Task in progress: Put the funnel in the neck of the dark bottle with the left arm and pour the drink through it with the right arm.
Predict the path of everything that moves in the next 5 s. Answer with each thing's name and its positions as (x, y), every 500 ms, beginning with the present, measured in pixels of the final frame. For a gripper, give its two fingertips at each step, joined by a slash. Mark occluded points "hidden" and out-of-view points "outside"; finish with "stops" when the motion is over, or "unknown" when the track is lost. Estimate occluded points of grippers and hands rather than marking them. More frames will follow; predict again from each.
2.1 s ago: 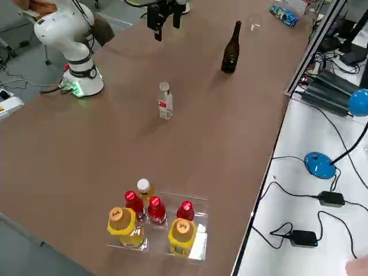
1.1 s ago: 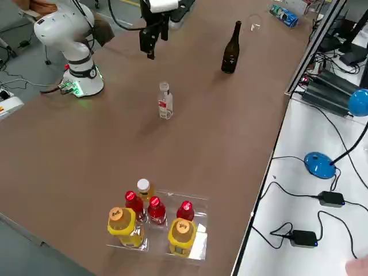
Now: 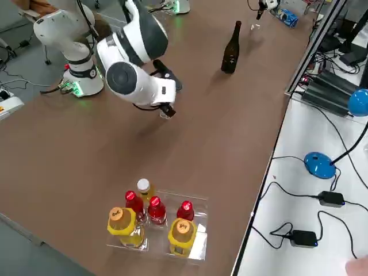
clear plastic bottle with red label: (166, 102) (166, 102) (166, 102) (166, 102) (166, 102) (166, 102) (166, 102) (166, 102) (166, 101) (167, 101) (172, 90)
clear funnel: (255, 24) (255, 19) (255, 14) hidden hidden hidden (249, 1) (248, 2) (245, 3) (243, 5) (242, 6)
left gripper: (172, 115)/(160, 103) (170, 118)/(155, 108) (168, 121)/(150, 112) (168, 119)/(150, 111) (170, 115)/(152, 106) (172, 110)/(155, 103) (175, 107)/(157, 101) (175, 106)/(158, 100) (174, 105)/(159, 101) (173, 105)/(160, 101) (178, 95)/(165, 90)
right gripper: (258, 20)/(260, 15) (257, 17)/(259, 13) (257, 14)/(259, 12) outside outside outside outside outside outside (243, 4)/(246, 3) (243, 5)/(246, 5)

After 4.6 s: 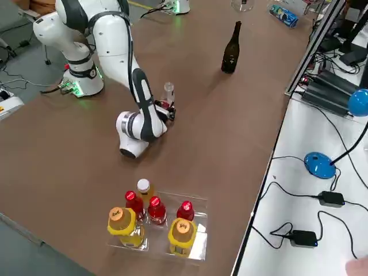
clear plastic bottle with red label: (167, 101) (174, 87) (181, 70) (189, 51) (197, 31) (204, 12) (217, 0) (238, 0) (246, 1) stops
left gripper: (173, 105)/(160, 101) (179, 92)/(167, 88) (185, 78)/(174, 71) (191, 60)/(183, 50) (197, 43)/(191, 29) (200, 22)/(198, 10) (212, 10)/(209, 0) (242, 15)/(231, 0) (252, 17)/(238, 1) (250, 17)/(237, 4) (247, 16)/(235, 6)

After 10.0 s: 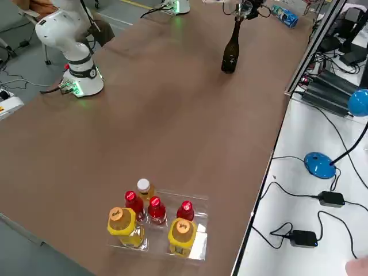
clear plastic bottle with red label: (244, 3) (228, 25) (212, 47) (198, 67) (188, 83) (180, 94) (172, 97) (169, 100) stops
left gripper: (251, 10)/(237, 2) (235, 33)/(222, 23) (219, 55)/(207, 44) (204, 76)/(193, 64) (195, 91)/(183, 82) (187, 101)/(173, 94) (179, 102)/(166, 97) (175, 103)/(162, 99) (175, 104)/(161, 100) (176, 105)/(160, 100) (175, 108)/(158, 101)

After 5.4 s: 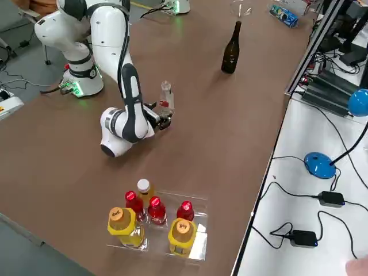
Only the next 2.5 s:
left gripper: (172, 114)/(156, 103) (162, 116)/(149, 105) (155, 105)/(147, 92) (152, 76)/(154, 59) (148, 50)/(160, 31) (146, 36)/(163, 23)

